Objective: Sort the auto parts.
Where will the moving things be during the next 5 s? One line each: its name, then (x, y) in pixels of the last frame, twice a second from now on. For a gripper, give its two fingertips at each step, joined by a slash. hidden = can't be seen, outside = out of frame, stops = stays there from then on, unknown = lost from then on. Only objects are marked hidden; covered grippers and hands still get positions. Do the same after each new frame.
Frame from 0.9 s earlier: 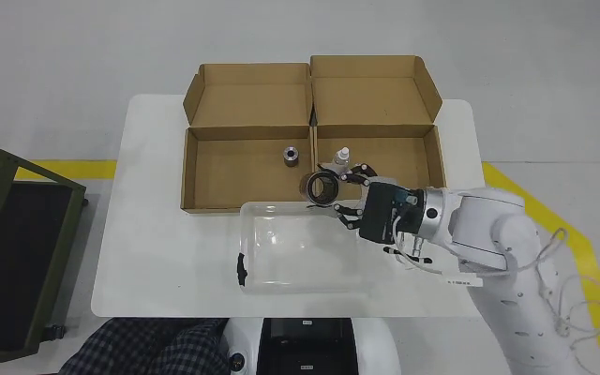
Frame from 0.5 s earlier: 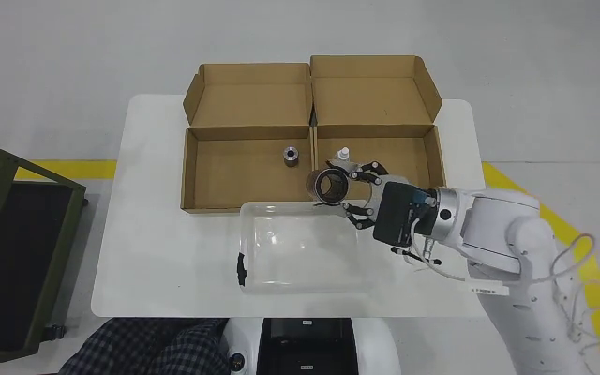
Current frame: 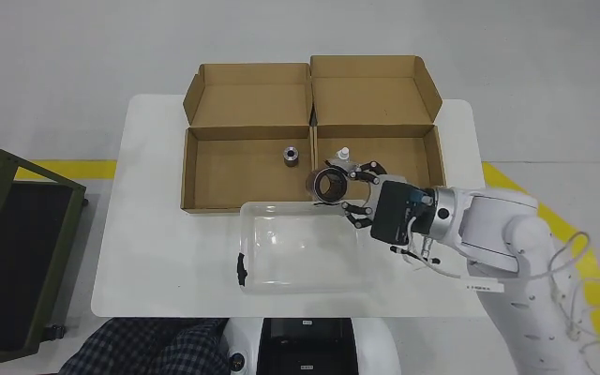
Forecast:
dark metal cylindrical sleeve: (326, 185) (305, 184) (285, 172) (282, 170) (282, 173) (283, 176) (284, 179) stops
robot's right gripper: (315, 206)/(324, 167) (294, 202)/(301, 167) (276, 188)/(284, 160) (272, 182)/(281, 157) (275, 186)/(284, 163) (276, 189)/(284, 167) (275, 187)/(282, 165) (276, 192)/(284, 169) (270, 193)/(282, 157) (273, 181)/(289, 131) (318, 193)/(353, 126)

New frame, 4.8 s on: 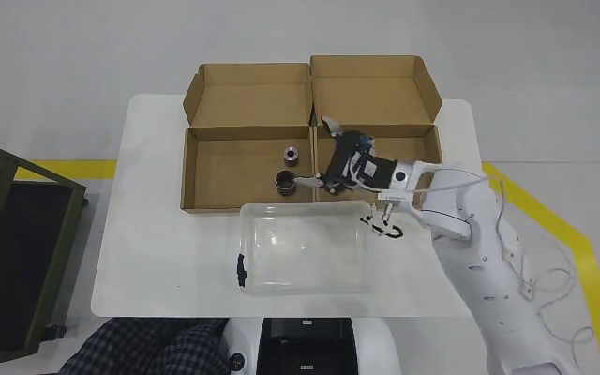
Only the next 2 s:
robot's right gripper: (295, 186)/(320, 123) (351, 198)/(390, 136) (399, 206)/(445, 157) (434, 214)/(484, 171) (439, 216)/(489, 174)

